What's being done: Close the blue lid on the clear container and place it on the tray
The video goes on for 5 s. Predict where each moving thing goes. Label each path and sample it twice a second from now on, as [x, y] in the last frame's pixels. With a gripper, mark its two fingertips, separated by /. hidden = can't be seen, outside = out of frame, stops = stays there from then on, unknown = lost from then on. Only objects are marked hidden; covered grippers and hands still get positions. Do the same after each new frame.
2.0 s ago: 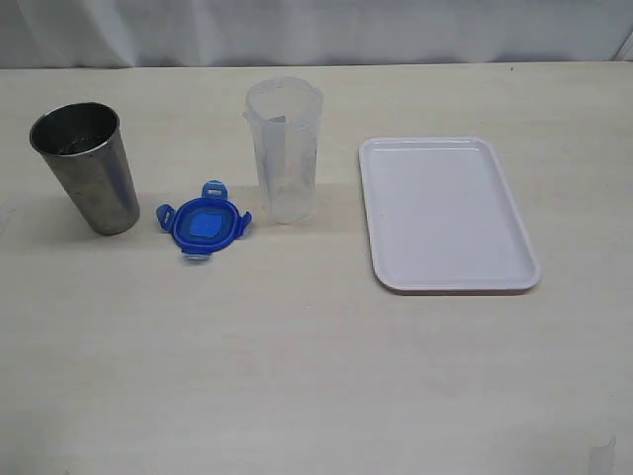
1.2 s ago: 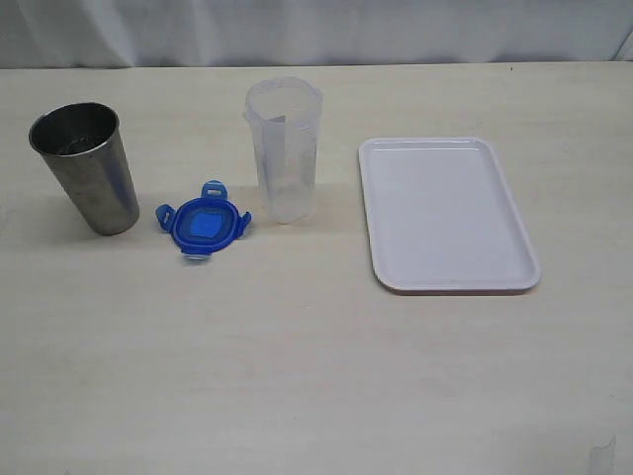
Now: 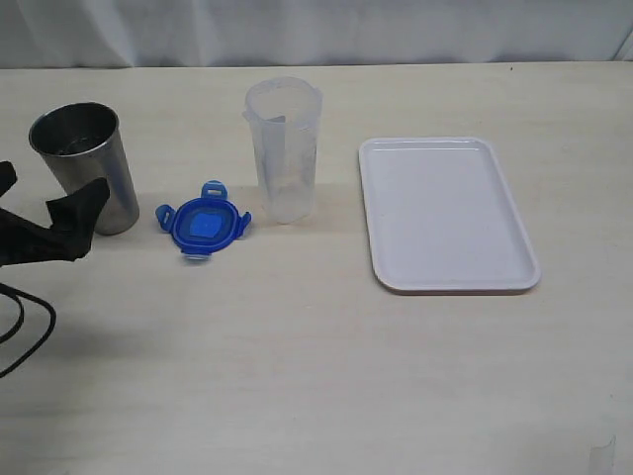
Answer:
stainless steel cup: [89, 167] [89, 167] [89, 167] [89, 167] [89, 167] [100, 150] [118, 121] [165, 68] [201, 55] [211, 58] [222, 54]
robot's left gripper: [11, 170]/[101, 187] [45, 159]/[125, 174] [53, 139]/[131, 154] [55, 141]/[132, 154] [56, 141]/[133, 153] [82, 144]/[139, 158] [94, 134]/[148, 148] [166, 28]/[216, 55] [200, 24]/[248, 58] [208, 23]/[254, 62] [221, 17]/[267, 56]

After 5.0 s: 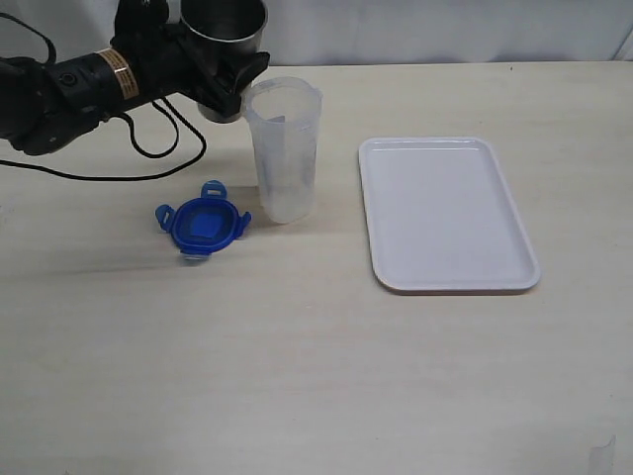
stainless steel cup: [223, 53] [225, 50] [228, 47] [230, 46] [232, 46] [234, 45] [234, 44] [234, 41] [234, 39] [208, 28] [131, 27]
robot's left gripper: [222, 16]/[267, 56] [224, 8]/[267, 58] [226, 3]/[264, 64] [228, 1]/[262, 66] outside/[259, 67] outside/[258, 66] outside/[260, 62] outside/[260, 62] outside/[260, 58] outside/[252, 26] outside

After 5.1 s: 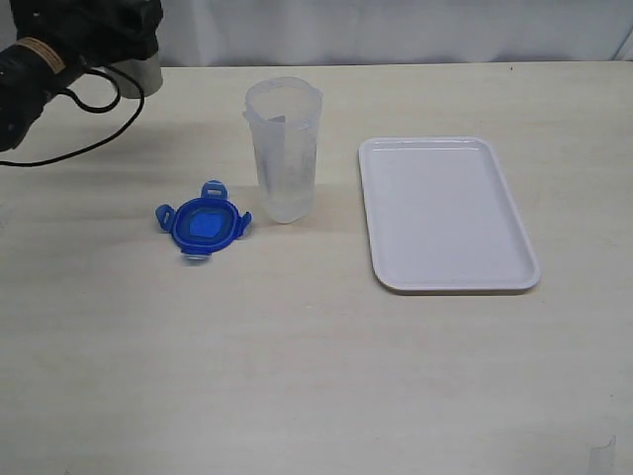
stainless steel cup: [121, 28] [127, 59] [136, 74] [146, 76] [147, 82] stops
robot's left gripper: outside/[163, 4] [118, 45]/[170, 57] [119, 45]/[170, 49] [134, 59]/[183, 64] [134, 59]/[184, 67] [134, 59]/[184, 68] [129, 54]/[187, 62] [134, 66]/[191, 73] [130, 73]/[188, 80] [122, 90]/[181, 96] [108, 86]/[155, 91]

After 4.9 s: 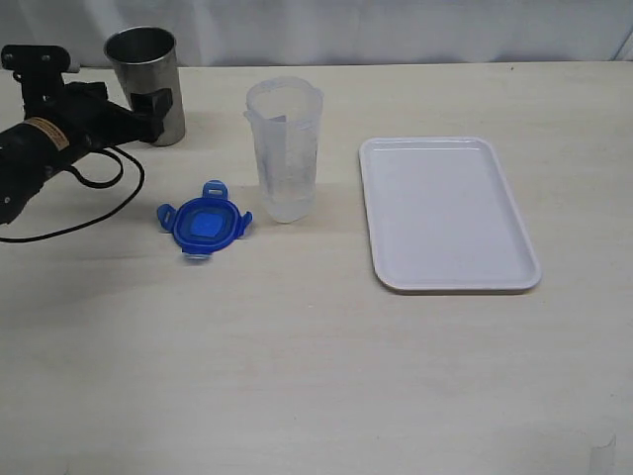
blue snap lid: [205, 223] [205, 223] [205, 223] [205, 223] [205, 223] [205, 223] [205, 223] [205, 222] [206, 220] [203, 220] [194, 196]
robot's left gripper: [108, 88]/[167, 95] [94, 111]/[94, 111] [135, 184]/[163, 189] [144, 209]/[176, 215] [149, 210]/[180, 215] [149, 210]/[181, 214] [149, 208]/[181, 212] [150, 207]/[182, 211] [150, 209]/[181, 213] [164, 214]/[166, 214] [162, 186]/[164, 186]

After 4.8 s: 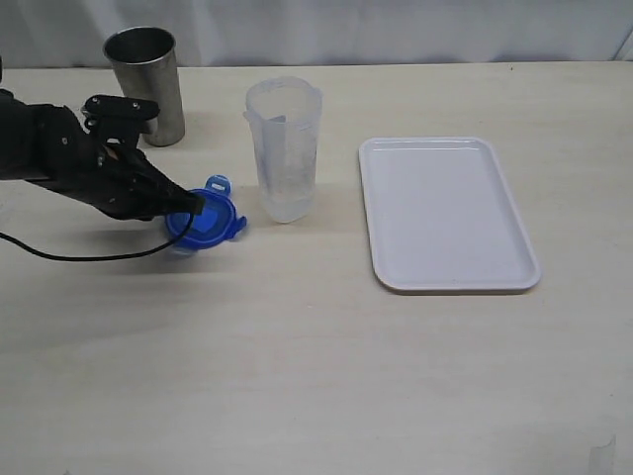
blue snap lid: [202, 217] [183, 164] [202, 44] [245, 38] [281, 32] [291, 31] [297, 46] [298, 53] [292, 47] [287, 45] [289, 58]
robot's left gripper: [164, 206]/[165, 207] [157, 146]/[159, 147] [168, 31]/[170, 32] outside [275, 5]/[275, 7] [269, 5]/[269, 7] [289, 35]/[289, 38] [288, 22]/[289, 25] outside [268, 17]/[269, 20] [268, 24]/[268, 26]

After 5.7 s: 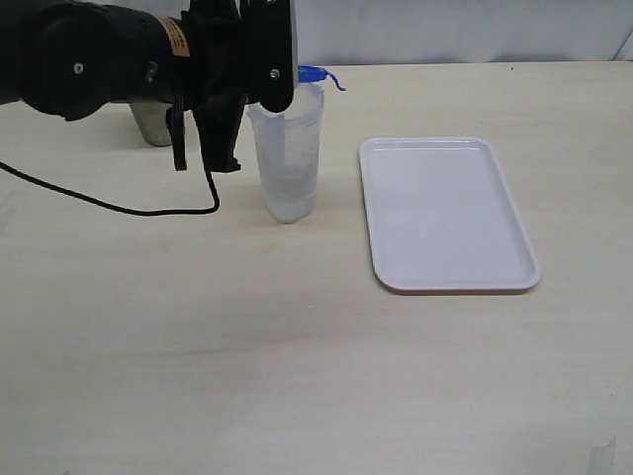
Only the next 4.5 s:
blue snap lid: [291, 75] [288, 83] [287, 85] [300, 95] [299, 96] [299, 97] [299, 97] [296, 97] [289, 97] [288, 97]
robot's left gripper: [278, 73]/[278, 76] [273, 88]/[273, 91] [271, 97]/[271, 99] [287, 109]/[287, 112] [285, 113]/[285, 116] [285, 113]/[285, 116] [284, 114]/[284, 117] [285, 110]/[285, 113] [275, 117]/[275, 120] [276, 117]/[276, 120]

